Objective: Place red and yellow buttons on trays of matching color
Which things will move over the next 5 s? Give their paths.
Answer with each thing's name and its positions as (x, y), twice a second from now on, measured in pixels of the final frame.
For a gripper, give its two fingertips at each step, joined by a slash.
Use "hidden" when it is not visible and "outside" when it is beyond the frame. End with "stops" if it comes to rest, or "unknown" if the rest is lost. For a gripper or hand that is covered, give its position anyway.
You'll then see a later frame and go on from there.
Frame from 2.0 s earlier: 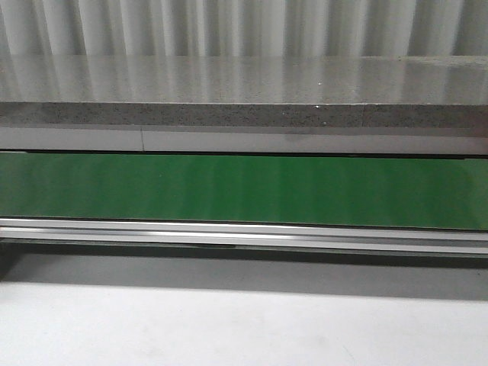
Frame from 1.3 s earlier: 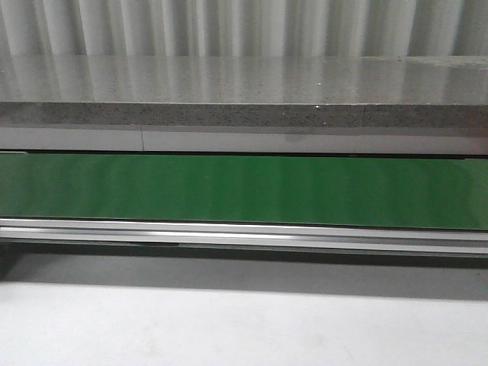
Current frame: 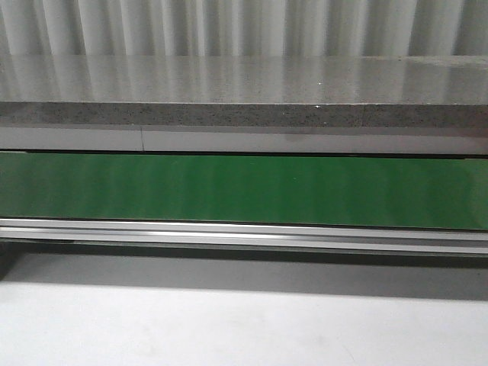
yellow push button: hidden hidden hidden hidden hidden hidden hidden hidden hidden (1, 168) (11, 160)

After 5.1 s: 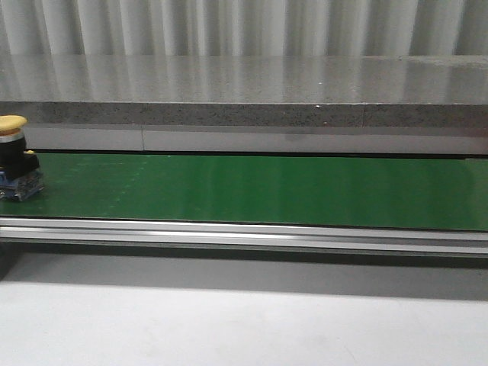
yellow push button: (14, 159) (50, 159) (86, 160) (124, 160) (163, 161) (201, 162) (240, 163) (280, 163) (320, 164) (362, 165) (405, 166)

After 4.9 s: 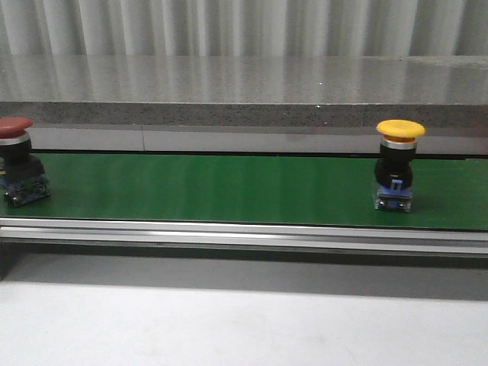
yellow push button: (396, 165) (439, 166) (478, 167) hidden hidden hidden hidden hidden hidden hidden hidden
red push button: (18, 162) (53, 162) (91, 163) (131, 164) (171, 165) (212, 165) (251, 166) (290, 167) (335, 167) (380, 169) (422, 170)
robot's right gripper: outside outside outside outside outside outside outside outside outside (486, 100)/outside (408, 136)/(453, 141)

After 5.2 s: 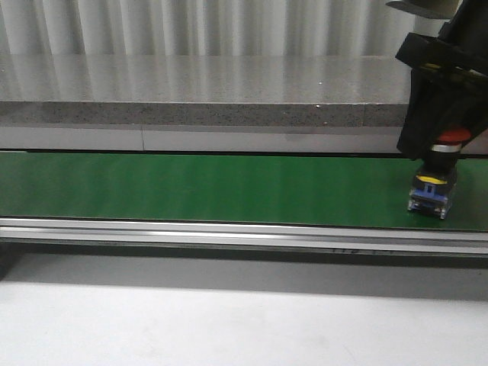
red push button: (438, 171) (479, 112) hidden hidden hidden hidden hidden hidden hidden hidden hidden
robot's right gripper: (414, 147)/(440, 149) outside outside outside outside outside outside outside outside outside outside

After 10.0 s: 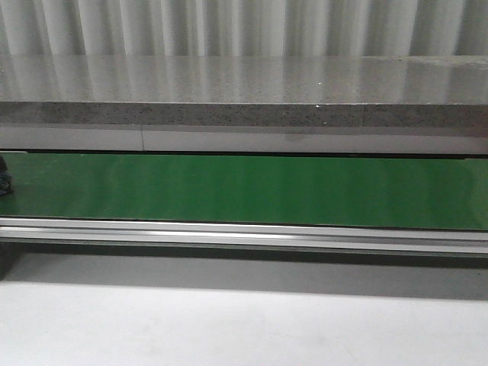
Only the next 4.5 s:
red push button: (2, 169) (26, 164) (53, 159) (92, 160) (130, 161) (169, 162) (208, 163) (247, 163) (288, 164) (321, 165)
yellow push button: hidden hidden hidden hidden hidden hidden hidden (3, 164) (21, 156) (50, 157)

